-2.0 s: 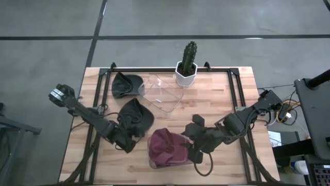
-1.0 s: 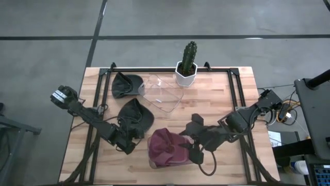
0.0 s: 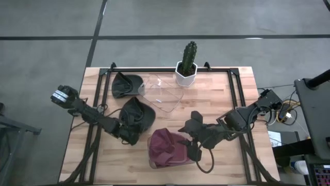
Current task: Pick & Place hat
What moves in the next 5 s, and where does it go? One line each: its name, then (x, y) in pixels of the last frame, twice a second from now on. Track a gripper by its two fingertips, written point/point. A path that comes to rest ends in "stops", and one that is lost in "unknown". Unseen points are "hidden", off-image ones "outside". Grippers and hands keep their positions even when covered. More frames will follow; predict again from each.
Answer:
black baseball cap: (137, 115) (137, 113) (141, 105) (137, 102) (134, 90) (137, 91) (141, 87) (146, 82) (151, 78) (158, 84) (161, 86)
clear plastic tray: (161, 94) (161, 94) (166, 90) stops
robot's left gripper: (145, 130)/(147, 128) (144, 127)/(146, 126) (145, 128)/(145, 128) (142, 121)/(142, 121) (143, 109)/(143, 109) (145, 112)/(146, 112) (146, 115)/(146, 115) (144, 112)/(145, 113) (137, 109)/(139, 111) (126, 96)/(128, 99) (121, 91)/(122, 93)
robot's right gripper: (177, 141)/(178, 132) (175, 140)/(176, 131) (174, 139)/(176, 130) (173, 132)/(176, 123) (168, 117)/(172, 109) (161, 100)/(166, 92) (157, 99)/(158, 97) (157, 96)/(157, 96) (168, 82)/(168, 82) (172, 82)/(172, 82) (168, 90)/(169, 90)

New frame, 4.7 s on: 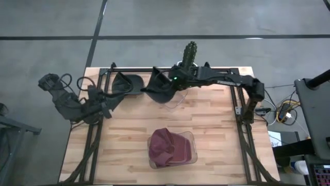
black baseball cap: (160, 86) (162, 86) (164, 85) (163, 89) (160, 96) (159, 98) (159, 98) stops
clear plastic tray: (167, 89) (166, 89) (166, 88) (164, 90) (161, 93) stops
robot's left gripper: (123, 93)/(124, 95) (121, 92)/(122, 94) (121, 92)/(122, 94) (121, 91)/(122, 94) (121, 92)/(122, 94) (122, 94)/(124, 97) (125, 97)/(128, 101) (128, 92)/(131, 96) (129, 93)/(130, 97) (128, 93)/(129, 98) (127, 95)/(127, 96)
robot's right gripper: (170, 86)/(170, 86) (169, 89)/(169, 89) (171, 82)/(172, 82) (171, 91)/(171, 90) (167, 97)/(168, 97) (161, 101)/(167, 97) (156, 103)/(161, 99) (156, 113)/(161, 108) stops

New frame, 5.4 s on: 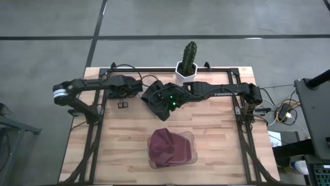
black baseball cap: (124, 86) (119, 78) (127, 63) (136, 66) (145, 76) (144, 78) (147, 79) (153, 85) (154, 90) (155, 92) (155, 94)
robot's left gripper: (123, 93)/(123, 93) (118, 87)/(118, 87) (123, 74)/(123, 74) (130, 80)/(130, 80) (136, 89)/(136, 89) (136, 89)/(136, 90) (133, 78)/(136, 83) (124, 67)/(128, 71) stops
robot's right gripper: (156, 113)/(160, 109) (154, 109)/(158, 105) (149, 92)/(154, 90) (151, 69)/(155, 69) (151, 70)/(155, 70) (155, 75)/(155, 75) (156, 74)/(156, 74) (164, 84)/(165, 84) (163, 88)/(164, 87) (165, 99)/(167, 98) (158, 96)/(163, 93)

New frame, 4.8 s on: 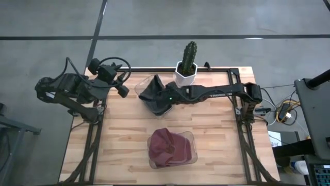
robot's left gripper: (123, 66)/(127, 70) (123, 66)/(127, 71) (125, 70)/(129, 74) (136, 92)/(136, 92) (131, 96)/(131, 96) (131, 102)/(131, 102) (128, 102)/(128, 102) (128, 104)/(128, 104) (128, 109)/(128, 109) (128, 113)/(128, 113) (128, 113)/(128, 113)
robot's right gripper: (162, 99)/(166, 97) (160, 97)/(164, 94) (163, 97)/(163, 97) (158, 104)/(158, 104) (179, 101)/(179, 101) (184, 106)/(184, 106) (191, 114)/(191, 114) (199, 114)/(199, 114) (205, 114)/(205, 114) (209, 115)/(209, 115) (209, 115)/(209, 115)

